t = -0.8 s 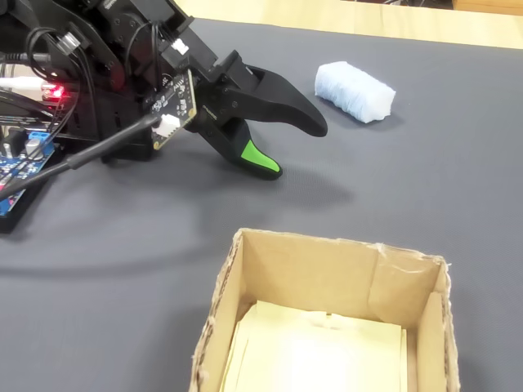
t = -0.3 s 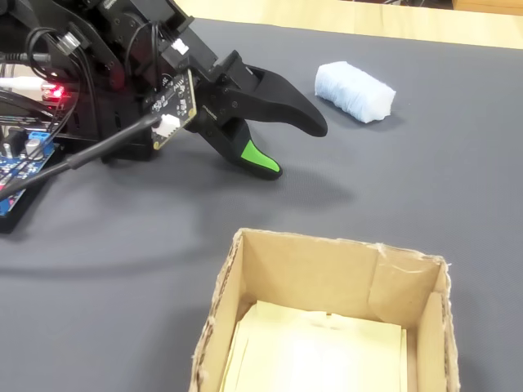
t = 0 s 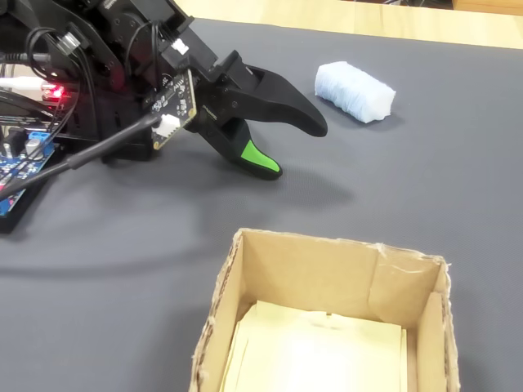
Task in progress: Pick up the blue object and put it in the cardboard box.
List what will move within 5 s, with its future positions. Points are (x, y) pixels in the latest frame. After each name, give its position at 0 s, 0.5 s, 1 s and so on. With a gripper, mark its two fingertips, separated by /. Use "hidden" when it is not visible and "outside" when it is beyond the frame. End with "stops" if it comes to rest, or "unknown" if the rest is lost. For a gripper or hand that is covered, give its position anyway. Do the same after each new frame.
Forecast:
light blue foam roll: (355, 91) (355, 91) (355, 91) (355, 91) (355, 91) (355, 91) (355, 91) (355, 91) (356, 91) (357, 102) (348, 148)
black robot gripper: (279, 174)/(324, 133) (279, 174)/(324, 133) (281, 161)/(323, 117) (283, 149)/(323, 102) (285, 136)/(323, 86) (272, 123)/(311, 73) (313, 105)/(354, 62) (338, 107)/(372, 75) (345, 112)/(375, 83) (349, 121)/(383, 89) (343, 162)/(375, 140)

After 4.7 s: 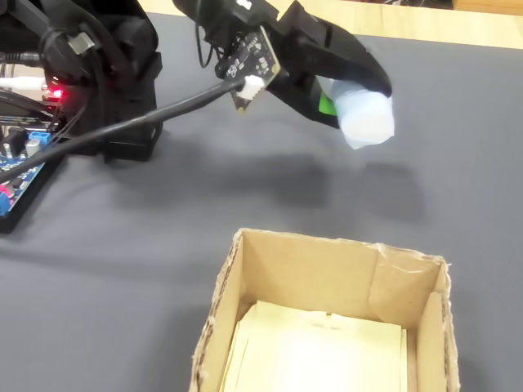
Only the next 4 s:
light blue foam roll: (357, 109) (342, 174) (326, 240) (322, 299) (334, 347) (342, 376) stops
black robot gripper: (351, 126)/(388, 93) (337, 186)/(366, 172) (323, 246)/(344, 250) (330, 250)/(352, 247) (370, 170)/(404, 121) (366, 127)/(408, 59) (308, 142)/(348, 91) (287, 154)/(329, 114) (287, 155)/(328, 114)

